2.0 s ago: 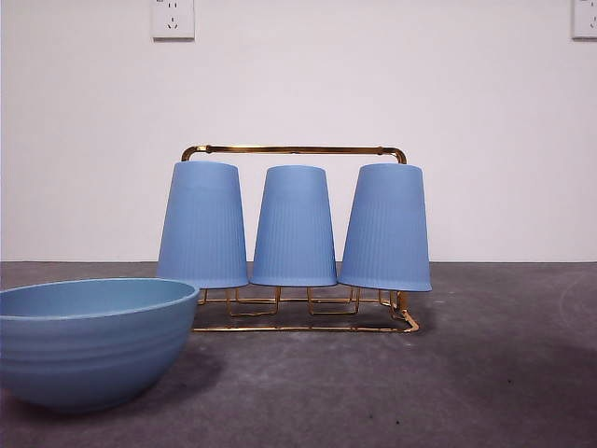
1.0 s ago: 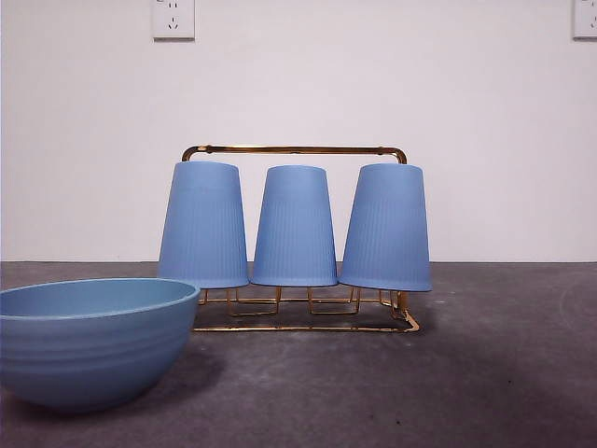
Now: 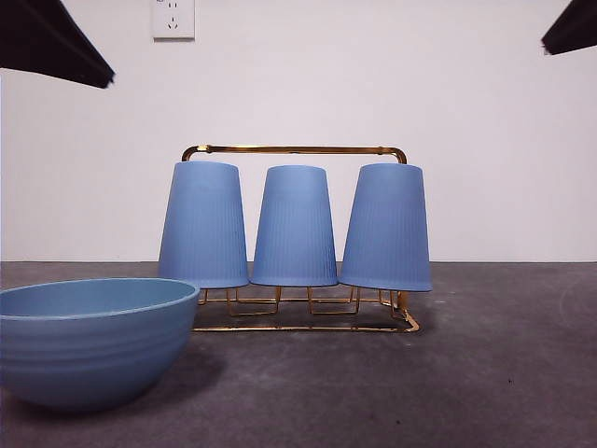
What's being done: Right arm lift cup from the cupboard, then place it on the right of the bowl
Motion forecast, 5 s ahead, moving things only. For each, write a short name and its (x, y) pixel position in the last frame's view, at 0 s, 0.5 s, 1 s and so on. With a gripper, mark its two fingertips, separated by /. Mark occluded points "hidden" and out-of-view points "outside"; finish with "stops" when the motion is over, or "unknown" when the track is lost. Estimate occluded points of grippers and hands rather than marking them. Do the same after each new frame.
blue ribbed cup: (387, 231) (387, 231) (387, 231) (387, 231) (387, 231) (387, 231) (390, 231) (385, 184) (415, 88) (422, 98) (372, 164)
left gripper: (114, 76)/(105, 87) (134, 87)/(124, 104) (161, 43)/(114, 124) (169, 33)/(114, 126) (173, 24)/(119, 118) (175, 24)/(121, 119) (179, 20)/(126, 118) (182, 19)/(129, 118) (190, 52)/(133, 146) (218, 90)/(158, 198) (257, 70)/(221, 211)
right gripper: (542, 41)/(548, 53) (525, 47)/(536, 65) (491, 22)/(547, 95) (451, 32)/(520, 99) (372, 99)/(446, 124) (356, 190)/(431, 195) (363, 191)/(425, 192) (362, 144)/(419, 146) (395, 41)/(453, 50) (420, 29)/(486, 65) (402, 85)/(460, 158)

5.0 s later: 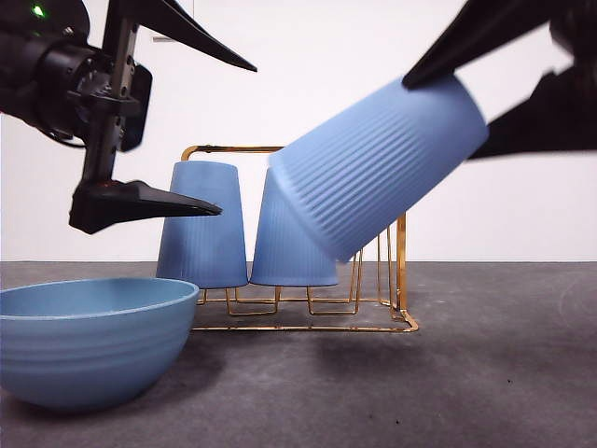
blue ribbed cup: (375, 163) (306, 175) (269, 176) (259, 177) (271, 177) (238, 219) (239, 186) (267, 224) (278, 288) (287, 299) (287, 299)
left gripper: (257, 70)/(221, 211) (276, 75)/(231, 212) (268, 110)/(253, 154) (273, 122)/(266, 141) (289, 123)/(280, 141) (274, 165)/(263, 180) (289, 146)/(275, 160) (317, 203)/(299, 208) (321, 270)/(303, 267) (378, 140)/(285, 160) outside
right gripper: (405, 84)/(464, 157) (345, 104)/(388, 187) (314, 114)/(349, 203) (310, 90)/(357, 218) (371, 52)/(425, 193) (529, 10)/(541, 136) outside outside outside outside outside

